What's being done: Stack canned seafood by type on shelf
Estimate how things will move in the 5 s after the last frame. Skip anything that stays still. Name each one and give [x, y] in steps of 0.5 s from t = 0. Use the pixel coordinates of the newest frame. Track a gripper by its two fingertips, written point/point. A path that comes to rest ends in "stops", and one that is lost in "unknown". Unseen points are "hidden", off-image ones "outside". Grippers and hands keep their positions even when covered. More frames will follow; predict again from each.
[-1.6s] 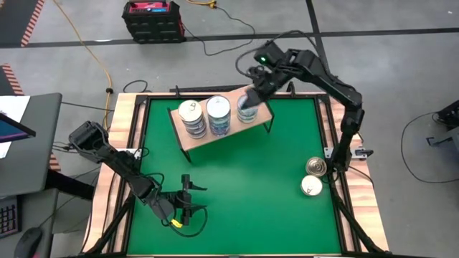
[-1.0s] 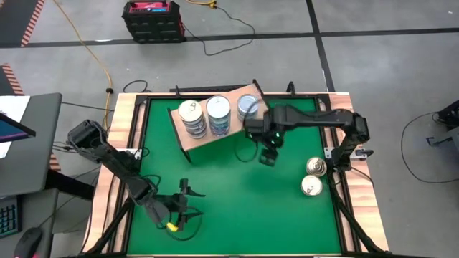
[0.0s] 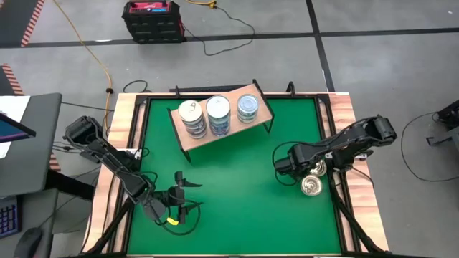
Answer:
blue-labelled tuna can: [316, 167] hidden hidden hidden hidden hidden hidden hidden [275, 181] stops
robot's left gripper: [203, 187]/[204, 202] [202, 181]/[204, 196] [205, 178]/[207, 192] [206, 181]/[207, 196] [207, 211]/[200, 225] [201, 219]/[194, 235] [199, 220]/[192, 236] [199, 220]/[192, 235] [202, 215]/[196, 231] stops
robot's right gripper: [308, 168]/[316, 159] [297, 174]/[305, 166] [271, 182]/[278, 175] [267, 167]/[274, 158] [279, 177]/[280, 164] [283, 178]/[281, 166] [285, 178]/[281, 167] [275, 184]/[270, 172] [272, 193]/[268, 177] [275, 191]/[265, 176] [274, 189]/[264, 177]

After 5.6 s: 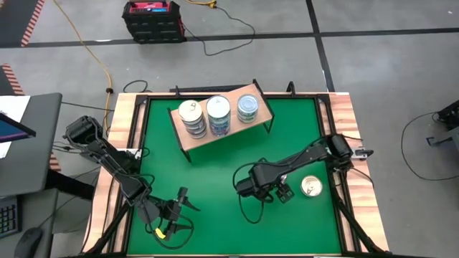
blue-labelled tuna can: [279, 176] hidden hidden hidden [232, 158] [199, 138] [198, 135] [217, 148] [229, 155] [238, 161] [239, 169]
robot's left gripper: [200, 212]/[195, 228] [200, 212]/[195, 227] [200, 211]/[195, 226] [201, 208]/[197, 224] [200, 198]/[199, 214] [187, 173]/[191, 189] [184, 158]/[189, 169] [198, 170]/[201, 178] [204, 172]/[206, 181] [212, 175]/[213, 184] [212, 170]/[212, 185]
robot's right gripper: [283, 186]/[273, 173] [290, 180]/[278, 170] [290, 177]/[282, 171] [265, 178]/[261, 168] [230, 169]/[230, 158] [198, 140]/[199, 131] [197, 133]/[198, 127] [215, 149]/[217, 142] [234, 138]/[236, 130] [244, 152]/[247, 143] [236, 173]/[237, 164]

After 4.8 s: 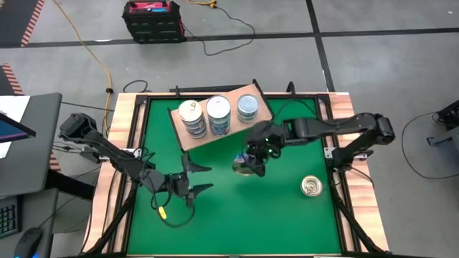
blue-labelled tuna can: [244, 164] [233, 176] [224, 186] [224, 183] [223, 182] [219, 180] [216, 178] [198, 147] [179, 115] [184, 111] [188, 108]
robot's left gripper: [212, 170]/[213, 184] [216, 168]/[216, 183] [223, 173]/[223, 192] [220, 173]/[221, 189] [220, 174]/[220, 188] [219, 177]/[219, 186] [212, 171]/[213, 181] [189, 139]/[191, 149] [175, 116]/[178, 122] [184, 106]/[186, 111] [183, 110]/[186, 115]
robot's right gripper: [241, 166]/[242, 157] [228, 185]/[228, 175] [224, 190]/[224, 179] [224, 191]/[224, 179] [223, 190]/[223, 179] [222, 192]/[222, 177] [236, 178]/[236, 163] [247, 175]/[249, 159] [251, 157]/[255, 144] stops

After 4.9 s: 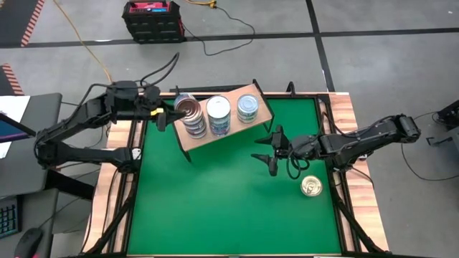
robot's left gripper: [183, 108]/[186, 113] [187, 112]/[191, 117] [184, 109]/[188, 115] [184, 110]/[188, 116] [185, 113]/[186, 116] [185, 114]/[186, 117] [178, 113]/[179, 116] [173, 111]/[175, 116] [170, 113]/[172, 119] [173, 113]/[176, 122] [172, 104]/[177, 119]
robot's right gripper: [251, 155]/[254, 142] [251, 155]/[254, 141] [251, 155]/[254, 141] [250, 154]/[253, 141] [250, 154]/[253, 141] [249, 156]/[252, 142] [249, 156]/[251, 142] [239, 155]/[241, 139] [212, 131]/[214, 114] [203, 111]/[204, 94] [204, 111]/[205, 94]

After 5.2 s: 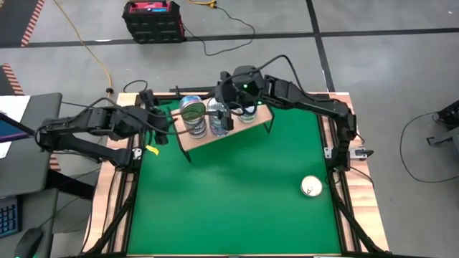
robot's left gripper: [173, 102]/[178, 117] [172, 98]/[176, 111] [171, 103]/[176, 118] [174, 105]/[181, 121] [174, 99]/[183, 115] [181, 101]/[189, 116] [183, 104]/[187, 113] [180, 102]/[184, 110] [179, 102]/[182, 109] [178, 99]/[180, 103] [181, 108]/[182, 112]

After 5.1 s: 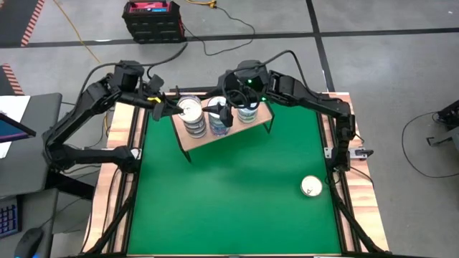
robot's left gripper: [182, 107]/[183, 111] [179, 105]/[180, 108] [180, 107]/[181, 110] [180, 106]/[181, 111] [180, 105]/[180, 113] [178, 105]/[178, 116] [165, 91]/[166, 108] [182, 135]/[178, 150] [197, 170]/[192, 183] [214, 180]/[211, 192] [219, 185]/[215, 197]
robot's right gripper: [203, 109]/[206, 95] [202, 111]/[205, 97] [202, 112]/[205, 98] [202, 112]/[205, 98] [202, 112]/[205, 98] [203, 113]/[206, 98] [226, 124]/[228, 107] [252, 165]/[254, 150] [274, 182]/[277, 168] [304, 184]/[308, 171] [298, 190]/[302, 177]

